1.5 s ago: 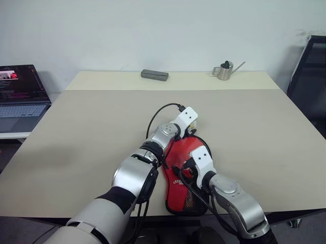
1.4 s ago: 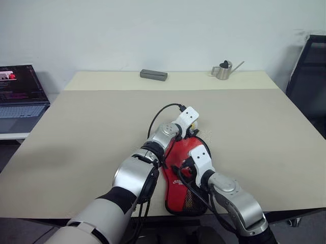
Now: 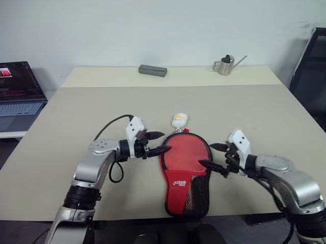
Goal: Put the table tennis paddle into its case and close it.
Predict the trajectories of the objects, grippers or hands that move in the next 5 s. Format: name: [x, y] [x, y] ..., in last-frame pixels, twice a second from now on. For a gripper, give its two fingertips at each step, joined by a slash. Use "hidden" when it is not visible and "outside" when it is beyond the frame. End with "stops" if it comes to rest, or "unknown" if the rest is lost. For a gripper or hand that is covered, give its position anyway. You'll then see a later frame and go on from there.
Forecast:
white and yellow plush keychain: [180, 121] [180, 121] [180, 121] [180, 121] [178, 121] [176, 121] [175, 120] [175, 119] [192, 126] [212, 136] [230, 152]
left gripper: [165, 134]/[172, 147] [179, 143]/[184, 158] [193, 152]/[196, 168] [194, 153]/[198, 169] [192, 155]/[197, 171] [190, 155]/[195, 172] [189, 156]/[193, 172] stops
right gripper: [209, 145]/[198, 161] [215, 137]/[205, 153] [222, 129]/[211, 145] [204, 105]/[190, 114] [182, 113]/[174, 113] [178, 115]/[170, 119] [177, 115]/[171, 120] [176, 115]/[172, 119] [193, 121]/[189, 126] [213, 131]/[209, 136] [232, 147]/[227, 152]

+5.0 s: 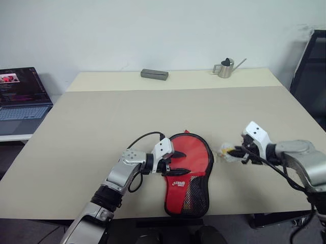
red and black paddle case: [188, 174] [189, 177] [190, 180] [191, 181] [191, 181] [188, 181] [186, 181] [186, 180] [185, 175] [183, 167] [182, 167]
white and yellow plush keychain: [230, 152] [231, 169] [232, 185] [234, 192] [236, 195] [235, 196] [233, 195] [232, 195] [230, 192] [228, 192] [226, 192]
left gripper: [186, 156]/[191, 171] [188, 156]/[192, 171] [190, 156]/[194, 171] [191, 155]/[195, 171] [191, 155]/[195, 170] [180, 147]/[185, 162] [167, 140]/[173, 154] [163, 140]/[169, 154] [165, 142]/[171, 157] [166, 144]/[172, 159] [168, 145]/[174, 159]
right gripper: [232, 147]/[227, 152] [233, 162]/[228, 170] [234, 177]/[230, 188] [234, 169]/[228, 183] [228, 144]/[219, 157] [212, 134]/[203, 145] [198, 135]/[190, 144] [193, 136]/[189, 141] [189, 132]/[187, 135] [186, 125]/[184, 128] [188, 117]/[182, 127]

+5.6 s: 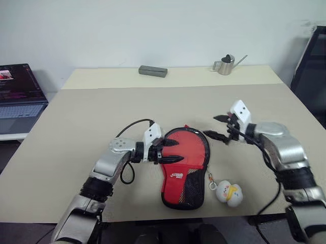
red and black paddle case: [185, 167] [185, 167] [185, 167] [185, 167] [185, 167] [187, 168] [190, 168] [191, 169] stops
white and yellow plush keychain: [229, 193] [229, 193] [229, 193] [230, 193] [230, 192] [236, 188] [238, 195] [237, 208] [235, 220] [233, 233] [207, 236]
left gripper: [179, 143]/[184, 158] [194, 142]/[197, 158] [195, 147]/[198, 162] [196, 149]/[198, 165] [196, 149]/[199, 165] [197, 149]/[200, 165] [200, 150]/[203, 166] [202, 151]/[205, 167] stops
right gripper: [213, 117]/[202, 132] [234, 143]/[225, 161] [229, 161]/[221, 180] [228, 177]/[220, 195] [229, 183]/[223, 196] [236, 182]/[231, 193] [239, 189]/[235, 200] [236, 201]/[234, 215] [231, 212]/[234, 228] [226, 222]/[233, 242] [221, 193]/[225, 215]

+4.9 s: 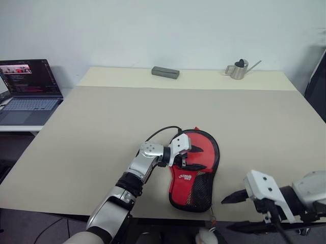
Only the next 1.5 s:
red and black paddle case: [194, 170] [191, 170] [188, 169] [187, 169]
white and yellow plush keychain: [207, 238] [208, 228] [208, 226] [206, 226]
left gripper: [204, 151]/[207, 167] [197, 145]/[200, 162] [164, 139]/[170, 155] [146, 133]/[156, 146]
right gripper: [221, 203]/[226, 227] [222, 153]/[219, 168] [226, 130]/[220, 140] [234, 121]/[228, 129]

